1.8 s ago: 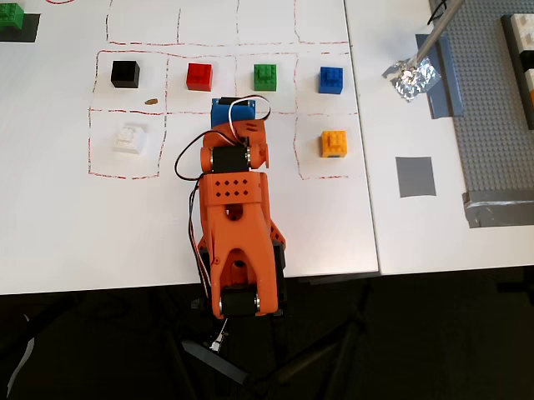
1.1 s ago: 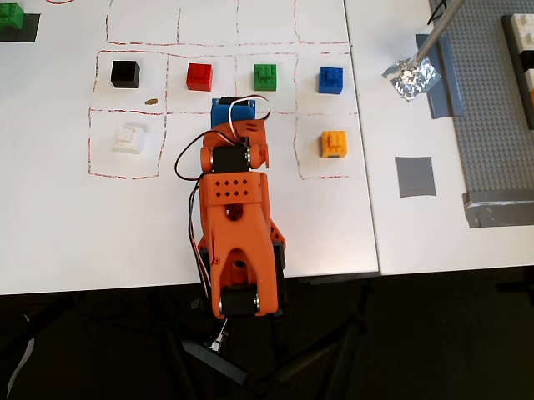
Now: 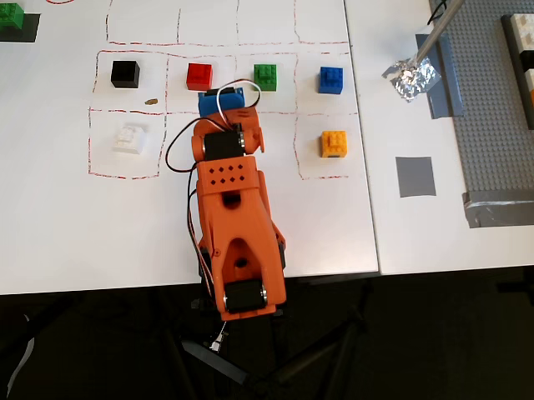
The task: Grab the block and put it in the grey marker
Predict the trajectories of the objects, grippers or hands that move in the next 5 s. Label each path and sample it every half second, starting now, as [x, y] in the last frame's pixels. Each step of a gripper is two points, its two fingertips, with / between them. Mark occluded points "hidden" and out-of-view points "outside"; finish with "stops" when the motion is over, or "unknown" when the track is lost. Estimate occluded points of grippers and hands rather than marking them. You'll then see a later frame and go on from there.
gripper: [219, 105]/[219, 105] [168, 111]/[168, 111] [146, 148]/[146, 148] [130, 148]/[133, 137] [129, 147]/[137, 109] [135, 159]/[144, 116] [141, 164]/[150, 123] [141, 161]/[149, 126] [137, 155]/[142, 131] [139, 151]/[144, 130] [123, 133]/[137, 112]

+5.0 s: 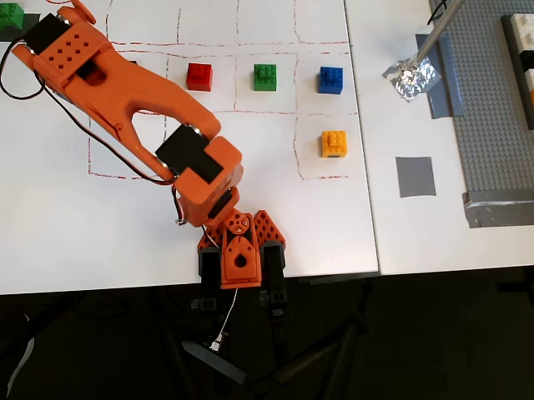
gripper: [123, 133]/[137, 112] [208, 126]/[228, 109] [296, 144]/[321, 134] [360, 165]/[383, 164] [399, 172]/[420, 173] [408, 182]/[429, 183] [407, 182]/[429, 183] [405, 182]/[452, 182] [410, 169]/[410, 169] [325, 145]/[325, 145] [259, 105]/[259, 105]

